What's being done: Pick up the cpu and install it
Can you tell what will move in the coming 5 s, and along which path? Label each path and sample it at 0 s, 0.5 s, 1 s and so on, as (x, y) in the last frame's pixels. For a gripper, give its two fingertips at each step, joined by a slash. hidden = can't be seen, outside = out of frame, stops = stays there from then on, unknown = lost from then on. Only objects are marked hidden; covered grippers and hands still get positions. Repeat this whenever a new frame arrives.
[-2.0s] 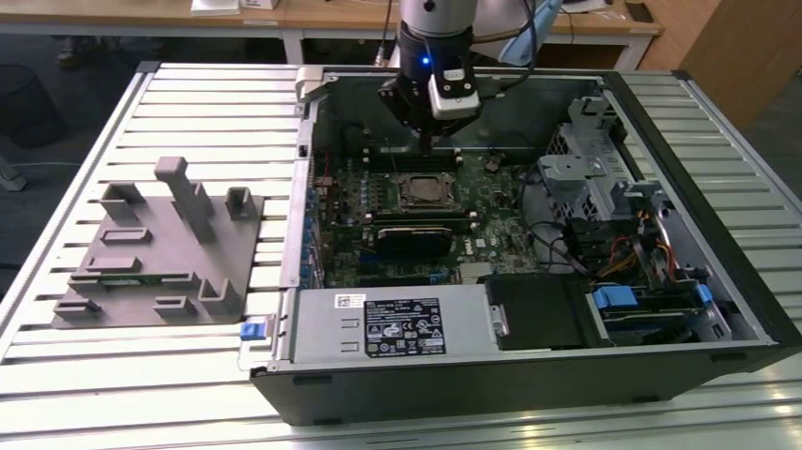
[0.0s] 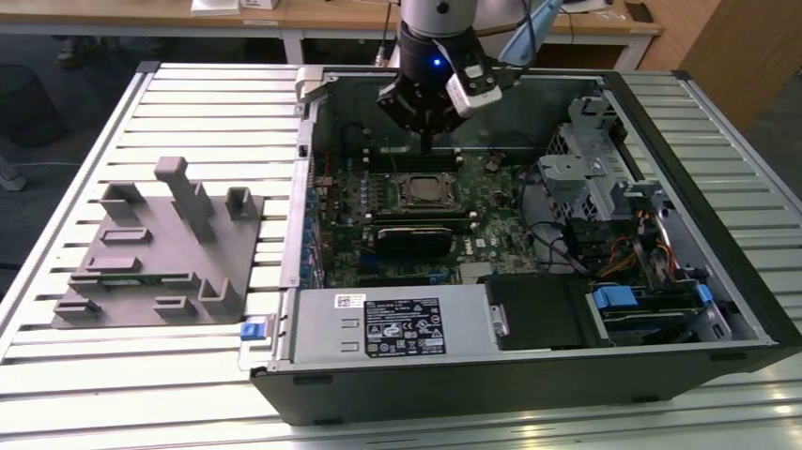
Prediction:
gripper: (424, 158)/(424, 158) (424, 157)/(423, 157) (423, 157)/(423, 157) (422, 158)/(422, 158) (417, 158)/(417, 158) (417, 159)/(416, 159) (415, 159)/(415, 159) (413, 159)/(412, 159) (408, 159)/(408, 159) (405, 159)/(404, 159) (402, 159)/(401, 159)

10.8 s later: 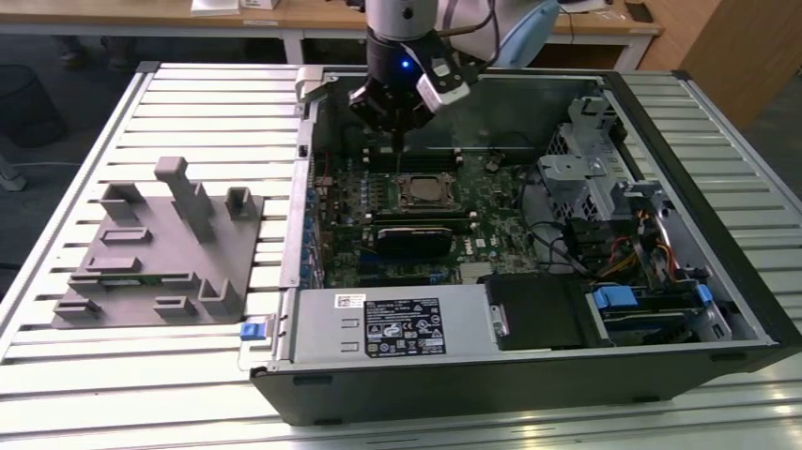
thin metal CPU socket lever: (399, 160) (400, 160) (407, 162) (420, 165) stops

